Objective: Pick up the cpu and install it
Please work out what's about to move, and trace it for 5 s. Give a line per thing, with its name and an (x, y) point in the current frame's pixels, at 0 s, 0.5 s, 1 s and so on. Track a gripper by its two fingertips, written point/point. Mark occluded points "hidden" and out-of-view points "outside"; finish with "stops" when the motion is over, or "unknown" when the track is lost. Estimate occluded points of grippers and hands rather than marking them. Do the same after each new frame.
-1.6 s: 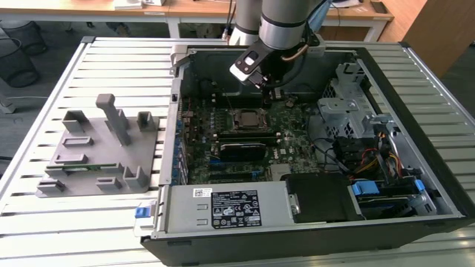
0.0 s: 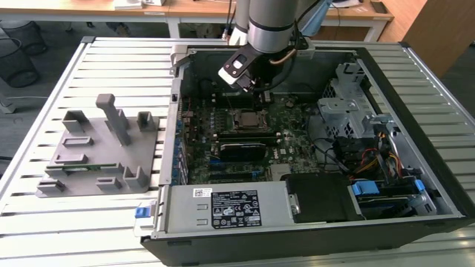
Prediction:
gripper: (256, 113)/(256, 112) (253, 113)/(253, 113) (250, 113)/(250, 113) (248, 114)/(247, 114) (245, 115)/(245, 115) (244, 116)/(244, 116) (242, 117)/(242, 117) (241, 119)/(241, 118) stops

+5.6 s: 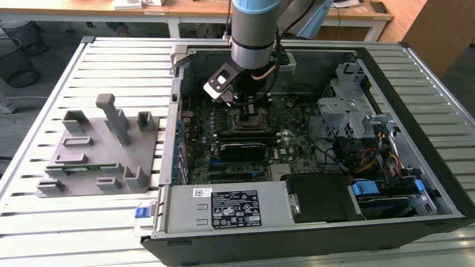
gripper: (244, 122)/(244, 122) (246, 122)/(246, 122) (246, 119)/(246, 119) (247, 116)/(246, 116) (247, 116)/(247, 116) (249, 116)/(249, 116) stops

